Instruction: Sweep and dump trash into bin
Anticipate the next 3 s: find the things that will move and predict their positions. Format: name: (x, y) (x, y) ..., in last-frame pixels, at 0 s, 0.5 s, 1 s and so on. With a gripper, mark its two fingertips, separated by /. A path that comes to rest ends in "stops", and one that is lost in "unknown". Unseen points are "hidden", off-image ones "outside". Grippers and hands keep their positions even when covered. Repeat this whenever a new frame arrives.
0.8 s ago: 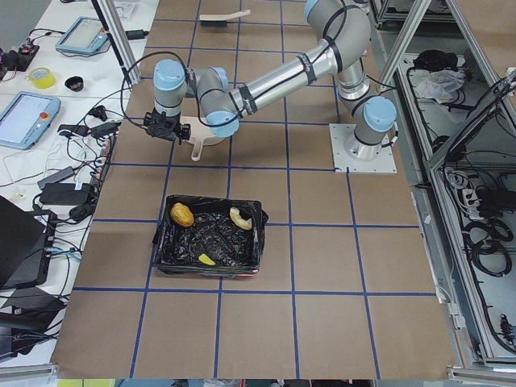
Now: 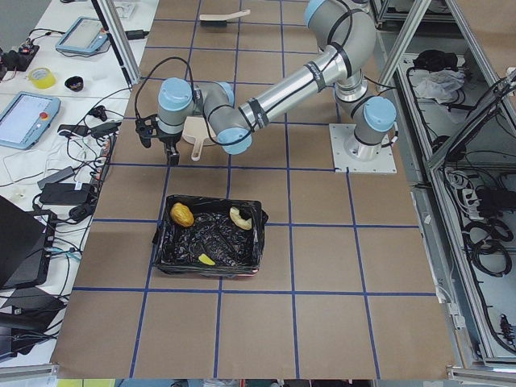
robot's left gripper: (169, 160)/(161, 138) (179, 192)/(180, 170) (193, 210)/(195, 187) (200, 183)/(202, 161) (208, 137)/(209, 118) (222, 98)/(222, 81) (234, 76)/(234, 60)

